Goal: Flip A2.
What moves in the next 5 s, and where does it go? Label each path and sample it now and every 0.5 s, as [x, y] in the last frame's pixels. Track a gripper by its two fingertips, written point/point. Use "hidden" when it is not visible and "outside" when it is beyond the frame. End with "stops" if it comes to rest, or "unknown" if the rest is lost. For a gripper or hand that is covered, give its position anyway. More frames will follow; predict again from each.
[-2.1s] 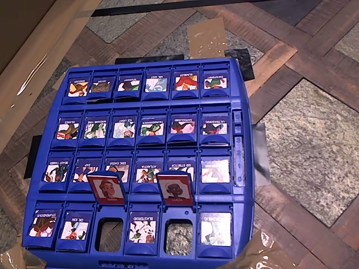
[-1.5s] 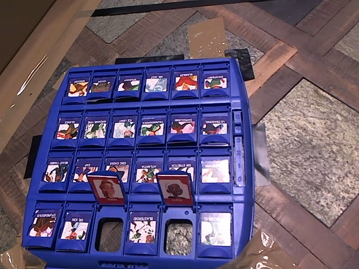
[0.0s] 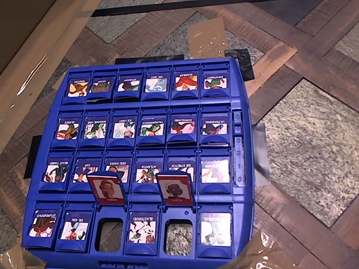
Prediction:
Emma character flip tile: [108, 189] [108, 189] [108, 189] [108, 189] [108, 189] [108, 189] [108, 189] [109, 214] [109, 230] stops
red robot gripper: outside outside outside outside [63, 132]/[58, 128] [85, 142]/[81, 138] [111, 154]/[106, 152] [119, 171]/[114, 170] [109, 157]/[104, 155] [83, 134]/[78, 131] [58, 123]/[53, 120]

